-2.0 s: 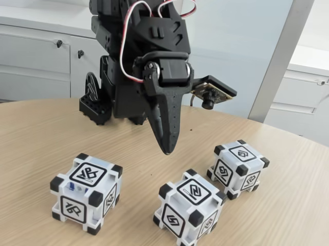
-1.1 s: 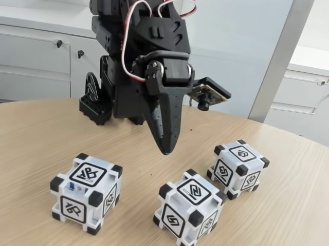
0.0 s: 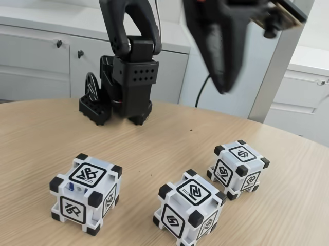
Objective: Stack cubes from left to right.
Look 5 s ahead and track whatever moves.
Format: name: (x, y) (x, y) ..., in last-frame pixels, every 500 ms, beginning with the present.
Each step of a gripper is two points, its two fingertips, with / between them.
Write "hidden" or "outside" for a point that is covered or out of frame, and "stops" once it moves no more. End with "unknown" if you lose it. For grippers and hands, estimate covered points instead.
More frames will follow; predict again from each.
white cube with black corners and diamond symbols: (238, 170) (238, 170) (241, 172) (242, 175) (236, 172) (186, 159) (126, 143) (77, 134) (76, 149) (77, 160) (82, 163)
black robot gripper: (221, 92)/(225, 93) (221, 119)/(252, 143) (223, 144)/(273, 180) (218, 156)/(270, 192) (221, 158)/(258, 187) (179, 149)/(200, 173) (125, 137)/(132, 156) (82, 131)/(76, 147) (81, 145)/(75, 165) (84, 154)/(80, 180) (95, 139)/(91, 153)

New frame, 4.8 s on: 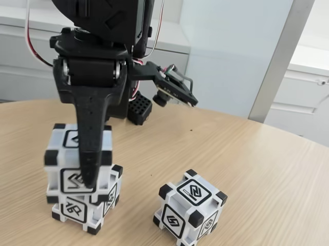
white cube with black corners and diamond symbols: (79, 163) (86, 162) stops
white cube with black corners and S-shaped symbols: (190, 209) (190, 209) (190, 209) (190, 209) (190, 209) (190, 209) (190, 209) (191, 200) (192, 154) (194, 109) (131, 58)
black robot gripper: (91, 155)/(90, 187) (101, 115)/(91, 103) (179, 86)/(260, 59) (167, 129)/(248, 160) (153, 181)/(240, 227) (159, 190)/(240, 237) (165, 198)/(234, 245) (167, 192)/(212, 228) (165, 149)/(213, 176) (163, 107)/(214, 124) outside

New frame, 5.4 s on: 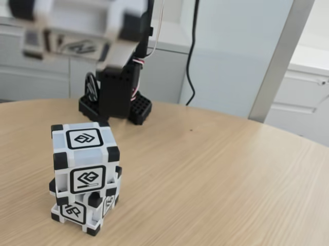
white cube with black corners and S-shaped symbols: (80, 16) (91, 98) (97, 69) (99, 80) (102, 91) (100, 99) (80, 100) (78, 108) stops
black robot gripper: outside (91, 105)/(84, 119) (95, 79)/(88, 87) (98, 90)/(92, 99) (101, 100)/(96, 111) (100, 107)/(94, 119) (82, 105)/(73, 117) (82, 106)/(73, 117) outside (193, 37)/(196, 39) outside

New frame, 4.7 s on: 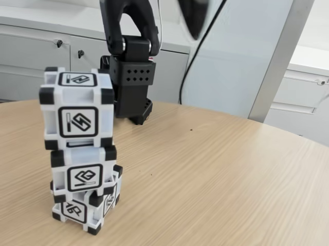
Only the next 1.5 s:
black robot gripper: (193, 37)/(196, 39) outside outside (197, 105)/(201, 107)

